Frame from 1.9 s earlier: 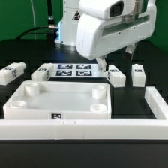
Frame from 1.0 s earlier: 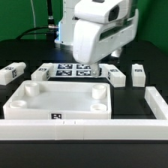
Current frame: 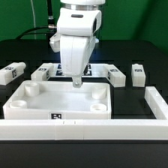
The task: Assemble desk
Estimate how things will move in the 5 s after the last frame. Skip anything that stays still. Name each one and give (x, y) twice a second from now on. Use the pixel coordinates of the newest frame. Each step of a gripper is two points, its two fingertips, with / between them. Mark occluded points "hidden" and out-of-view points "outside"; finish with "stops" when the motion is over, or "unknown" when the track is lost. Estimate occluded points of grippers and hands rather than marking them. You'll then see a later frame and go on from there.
white square tabletop: (59, 101) (59, 101) (58, 102) (62, 103) (82, 104) (93, 104) (102, 104) (104, 104) stops
gripper: (79, 86)/(82, 74) (79, 96)/(82, 84) (80, 92)/(80, 90) (80, 91)/(80, 90) (96, 93)/(96, 92) (115, 93)/(115, 92) (110, 96)/(109, 90) (110, 86)/(111, 75) (108, 81)/(112, 71) (115, 73)/(126, 65) (114, 73)/(127, 65)

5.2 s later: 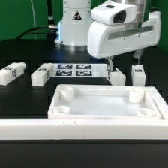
gripper: (113, 70)/(132, 65) (114, 69)/(138, 67) (127, 68)/(153, 68) (131, 68)/(156, 67) (127, 69)/(151, 68) (127, 69)/(151, 68) (127, 70)/(151, 69) (129, 71)/(152, 70) (130, 74)/(153, 73) (129, 76)/(151, 75) (134, 76)/(144, 75)

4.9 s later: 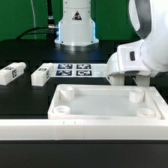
white table leg with markers: (141, 75) (142, 67) (146, 55) (152, 54) (155, 55) (154, 52) (154, 55) (156, 59) (158, 64) (158, 69) (152, 73)
gripper: (134, 76)/(144, 75) (136, 70)/(146, 69) (140, 57)/(151, 57) (144, 57)/(156, 56) (149, 57)/(161, 56) (144, 51)/(157, 49) (145, 55)/(159, 52) (144, 55)/(158, 53) (147, 66)/(162, 64) (151, 65)/(165, 64) (140, 72)/(154, 71)

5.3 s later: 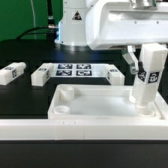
white table leg with markers: (149, 75) (152, 77) (154, 80) (152, 83) (154, 83) (154, 83) (154, 83) (154, 83) stops
gripper: (140, 72)/(154, 71) (144, 74)/(157, 73) (146, 77)/(159, 76) (144, 80)/(157, 79) (145, 81)/(158, 80) (137, 81)/(165, 80) (146, 57)/outside (145, 70)/outside (146, 72)/outside (143, 73)/outside (147, 71)/(166, 66)

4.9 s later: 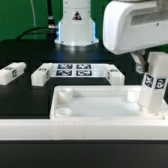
gripper: (144, 71)/outside (148, 70)/(162, 67) (146, 69)/(162, 68) (147, 68)/(164, 70) (152, 67)/(166, 71) (146, 65)/outside (144, 68)/outside (143, 71)/outside (146, 73)/outside (151, 72)/(161, 68) (145, 72)/(159, 69)

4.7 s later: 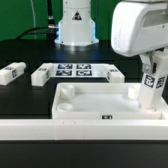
white table leg with markers: (153, 81) (153, 82) (152, 82) (151, 83) (150, 83) (152, 84) (153, 84) stops
gripper: (151, 72)/(161, 68) (147, 73)/(161, 70) (145, 72)/(161, 71) (143, 71)/(159, 73) (148, 71)/(161, 74) (152, 70)/(162, 75) (148, 68)/outside (143, 70)/outside (138, 71)/outside (138, 74)/outside (146, 73)/(160, 71)

